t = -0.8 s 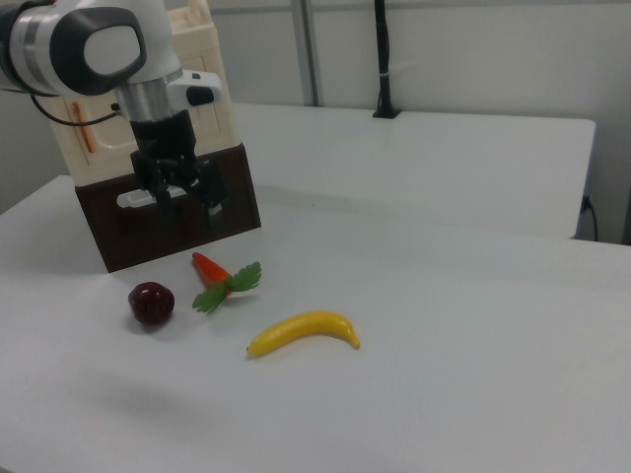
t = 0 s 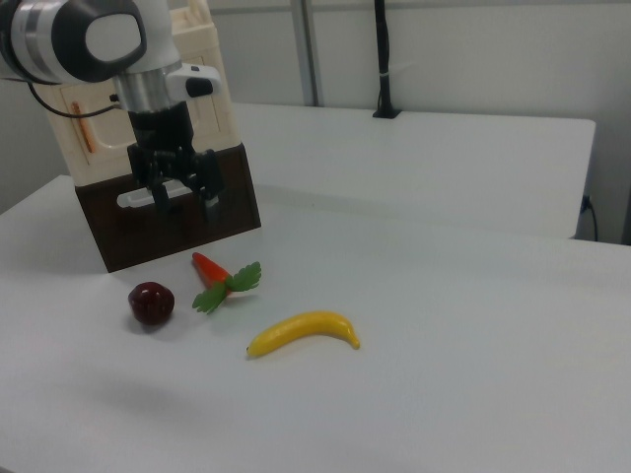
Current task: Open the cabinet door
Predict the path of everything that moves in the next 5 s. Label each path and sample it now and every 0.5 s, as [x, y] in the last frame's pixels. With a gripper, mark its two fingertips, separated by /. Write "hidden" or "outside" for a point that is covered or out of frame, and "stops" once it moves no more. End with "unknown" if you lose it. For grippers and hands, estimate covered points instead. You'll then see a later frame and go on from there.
gripper: [210, 219]/[168, 211] [166, 151]/[118, 153] [115, 132]/[65, 138] [105, 119]/[58, 129] [107, 117]/[61, 129] [95, 127]/[74, 132] [87, 129]/[80, 131] [87, 129]/[80, 131] [89, 136]/[82, 137] [108, 154]/[95, 156] [115, 143]/[62, 147]

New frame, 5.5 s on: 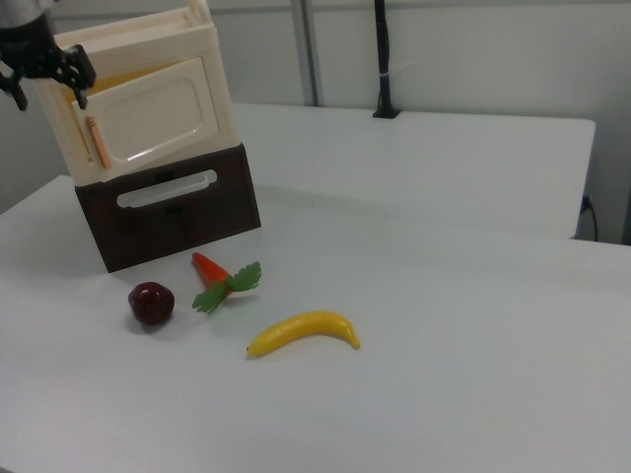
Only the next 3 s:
cream cabinet door with orange handle: [150, 118] [151, 119] [165, 120] [196, 121] [221, 120] [229, 118] [236, 115]
gripper: [83, 107]/[27, 107] [60, 81]/[8, 86] [86, 98]/[37, 103] [141, 95]/[94, 98] [178, 96]/[132, 98] [184, 144]/[138, 141] [182, 188]/[140, 179]

